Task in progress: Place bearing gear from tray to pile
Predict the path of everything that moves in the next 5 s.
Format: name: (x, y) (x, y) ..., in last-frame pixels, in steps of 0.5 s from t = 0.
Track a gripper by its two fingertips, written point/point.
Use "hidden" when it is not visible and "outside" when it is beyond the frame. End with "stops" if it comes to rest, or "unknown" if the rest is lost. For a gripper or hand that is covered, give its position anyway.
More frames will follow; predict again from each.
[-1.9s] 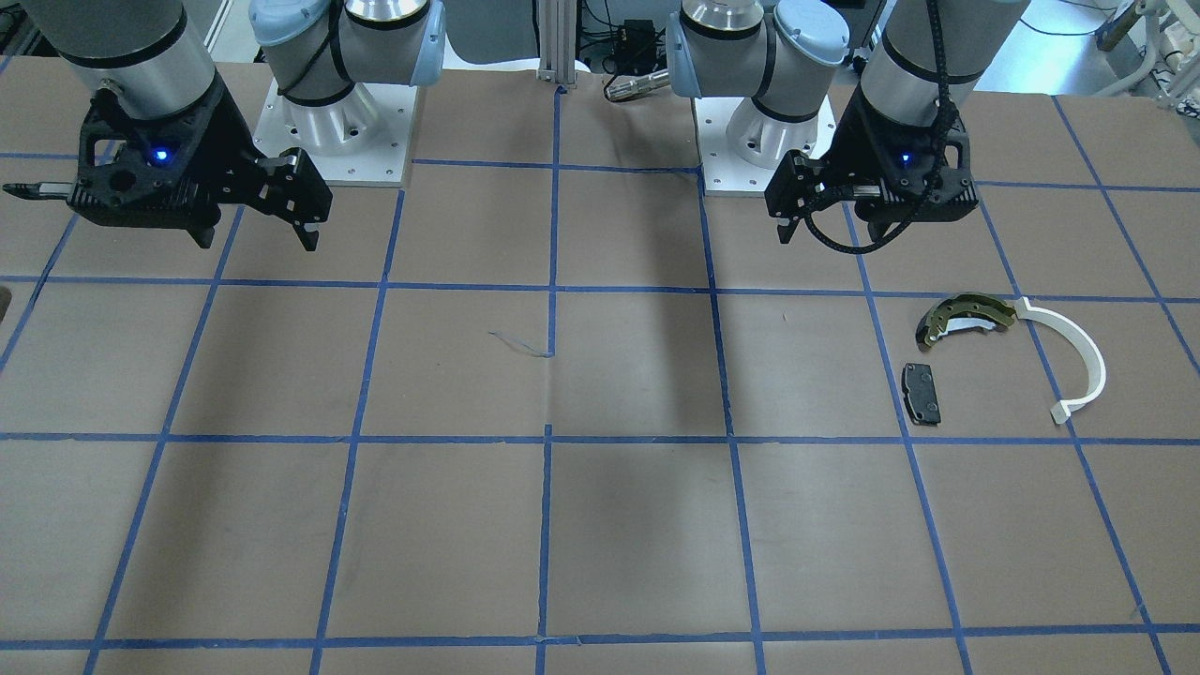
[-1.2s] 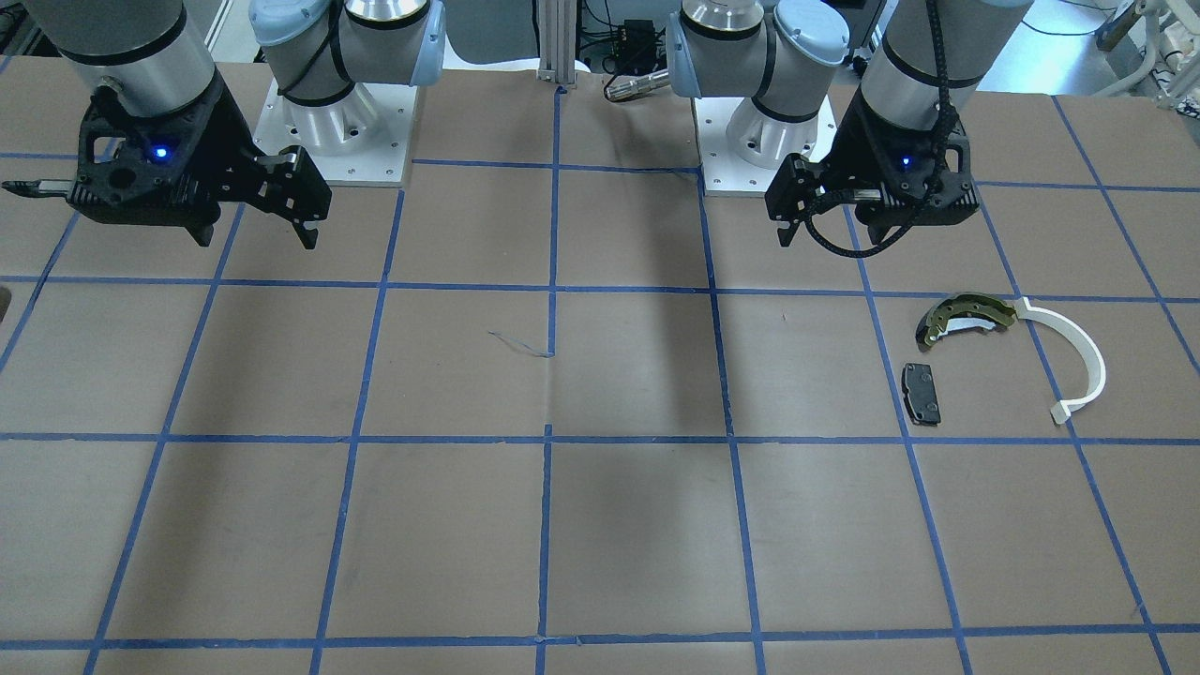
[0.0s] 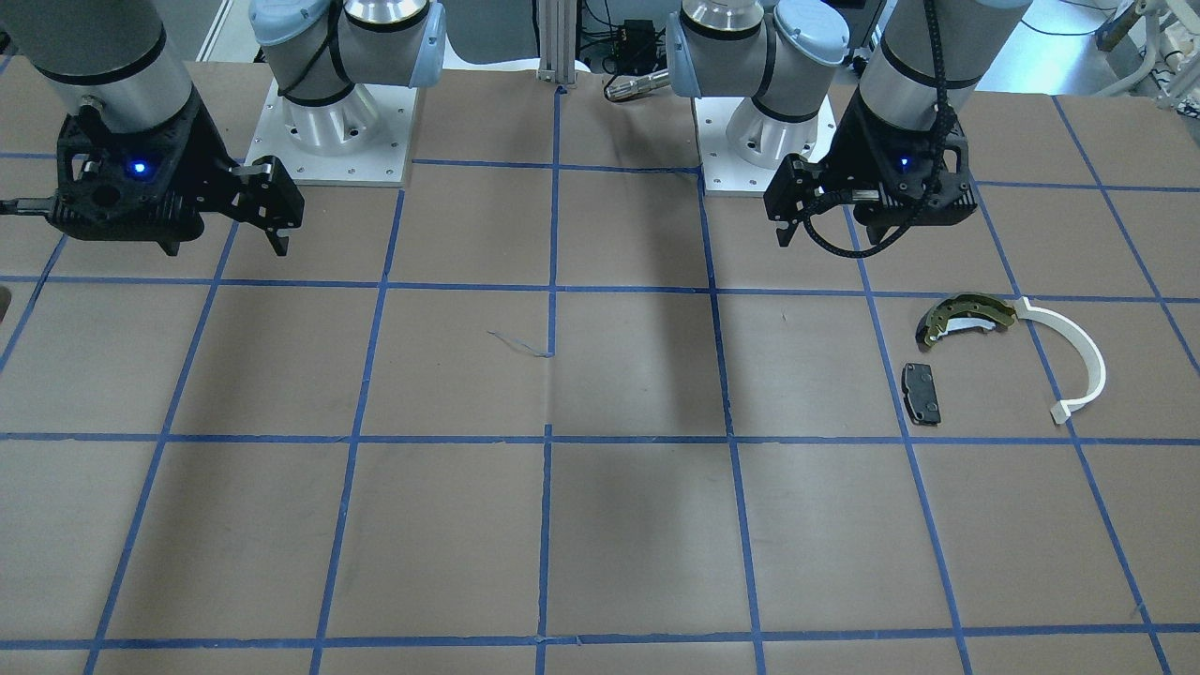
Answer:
robot's right gripper: (276, 249)/(176, 248) (132, 285)/(34, 298) outside outside outside outside outside outside outside (84, 350)/(70, 354) (344, 357)/(332, 359)

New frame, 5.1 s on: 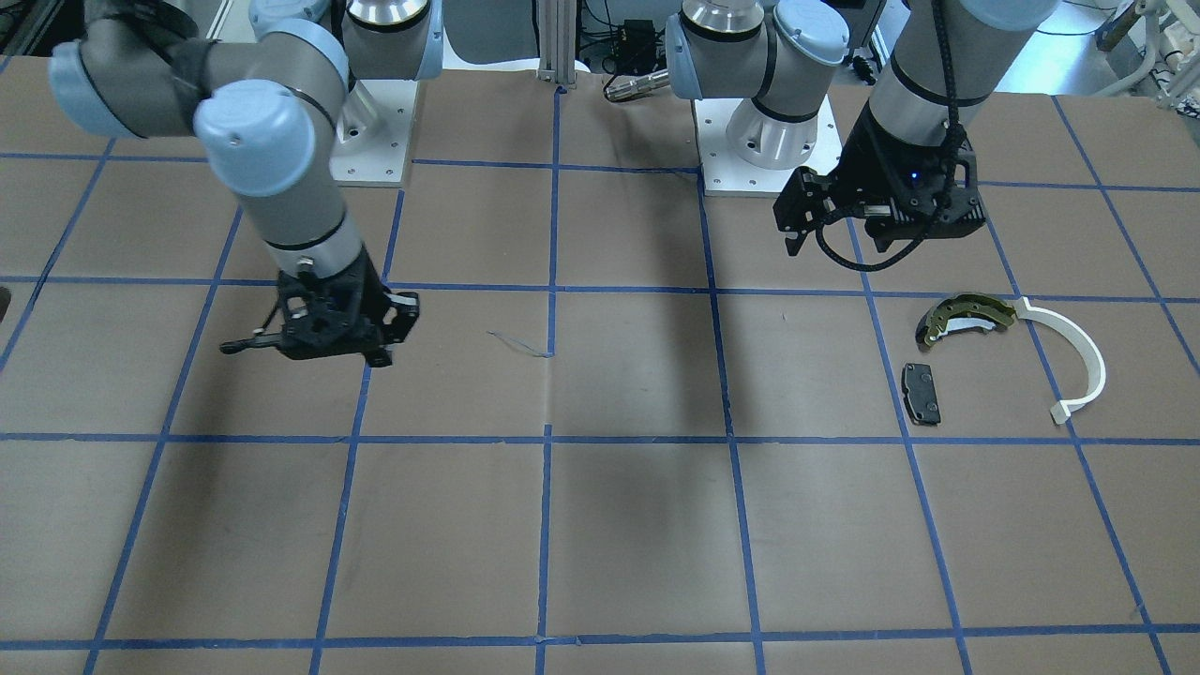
robot's left gripper: (873, 249)/(792, 252) (886, 263)/(806, 267) (883, 279)/(803, 281) (860, 318)/(781, 317) (771, 354)/(694, 351) (667, 384)/(594, 379) (621, 403)/(552, 398) (597, 402)/(534, 396) (584, 399)/(539, 394) (580, 397)/(546, 393) (570, 396)/(559, 395)
robot's right gripper: (390, 358)/(378, 359) (548, 362)/(538, 363) (572, 372)/(552, 373) (523, 383)/(453, 390) (277, 385)/(194, 403) (63, 341)/outside outside outside outside outside outside

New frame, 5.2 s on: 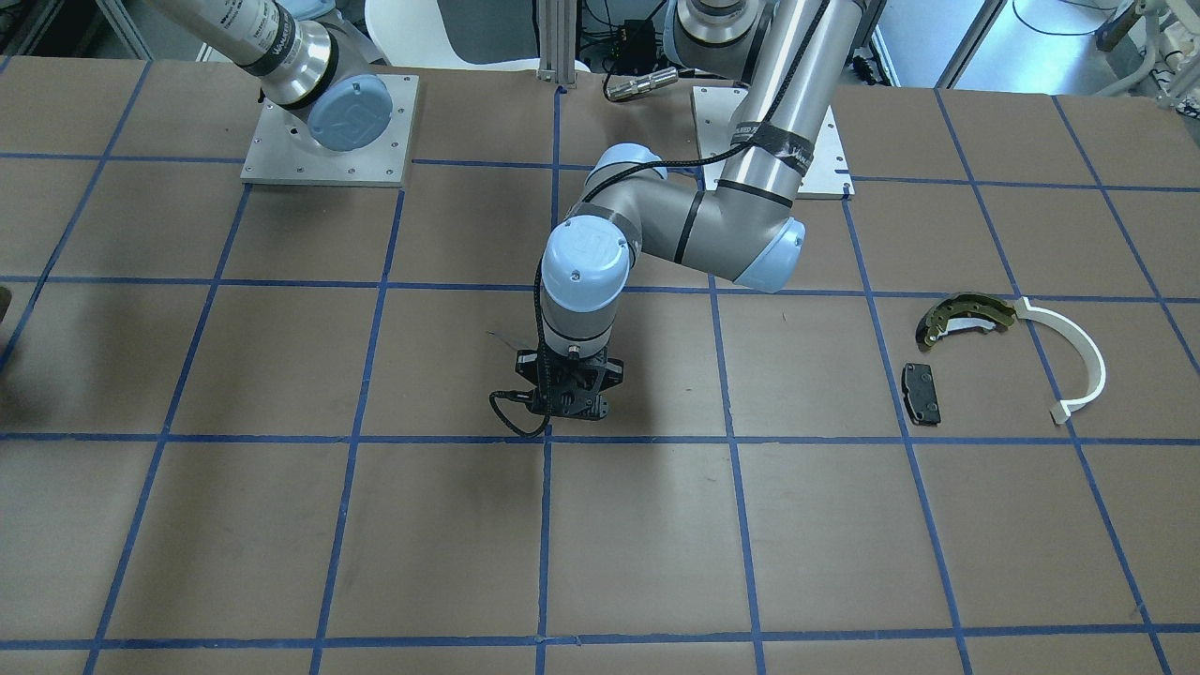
robot's left gripper: (570, 396)/(560, 395) (633, 412)/(623, 411) (811, 424)/(800, 424) (939, 407)/(929, 406) (993, 393)/(983, 391) (984, 392)/(975, 390) (976, 389)/(962, 386) (1017, 389)/(955, 376) (996, 397)/(927, 390) (876, 407)/(805, 408) (748, 391)/(681, 405)
robot's right gripper: outside outside outside outside (248, 382)/(226, 387) (507, 385)/(489, 386) (590, 377)/(572, 377) (612, 377)/(553, 378) (590, 371)/(513, 372) (470, 300)/(377, 306) (382, 239)/(281, 246)

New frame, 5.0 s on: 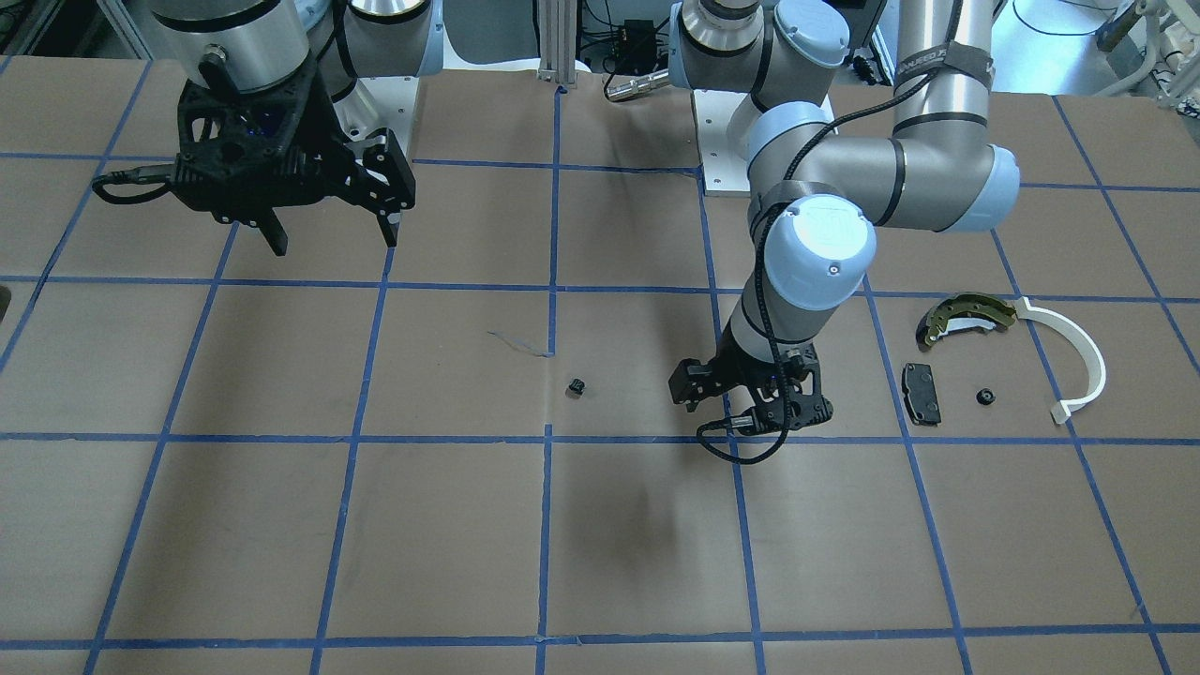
robot's left gripper: (758, 393)/(690, 405) (668, 382)/(609, 411) (617, 383)/(565, 418) (601, 381)/(555, 412) (599, 379)/(557, 406) (582, 392)/(575, 397) (639, 408)/(630, 412) (791, 412)/(781, 415) (929, 409)/(919, 410) (996, 401)/(987, 401) (993, 401)/(983, 400)
robot's right gripper: (387, 240)/(286, 248) (354, 239)/(249, 245) (345, 255)/(241, 254) (342, 267)/(238, 266) (343, 267)/(240, 265) (343, 268)/(241, 264) (341, 268)/(239, 263) (343, 262)/(242, 256) (346, 254)/(247, 248) stops

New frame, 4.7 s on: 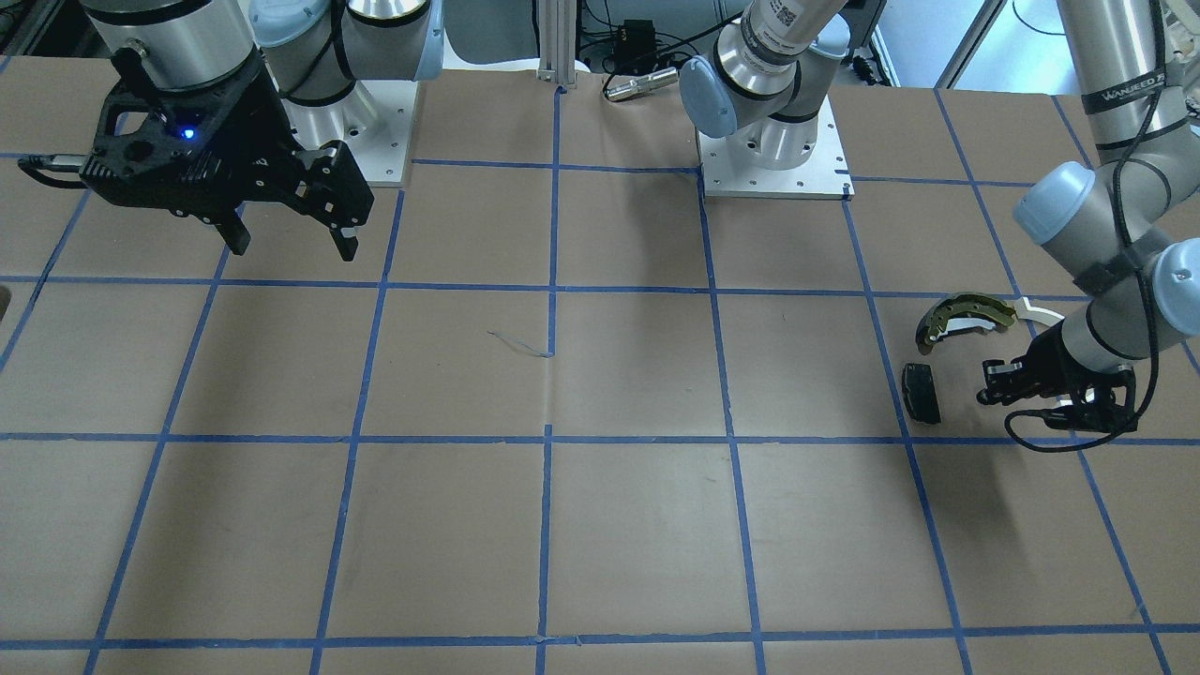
robot's left gripper: (998, 401)/(988, 400) (989, 401)/(980, 400) (977, 396)/(968, 395) (975, 395)/(967, 394) (985, 395)/(962, 393) (1019, 393)/(957, 389) (1047, 399)/(979, 400) (1024, 385)/(944, 387) (931, 325)/(844, 326) (894, 268)/(805, 265) (866, 235)/(781, 229)

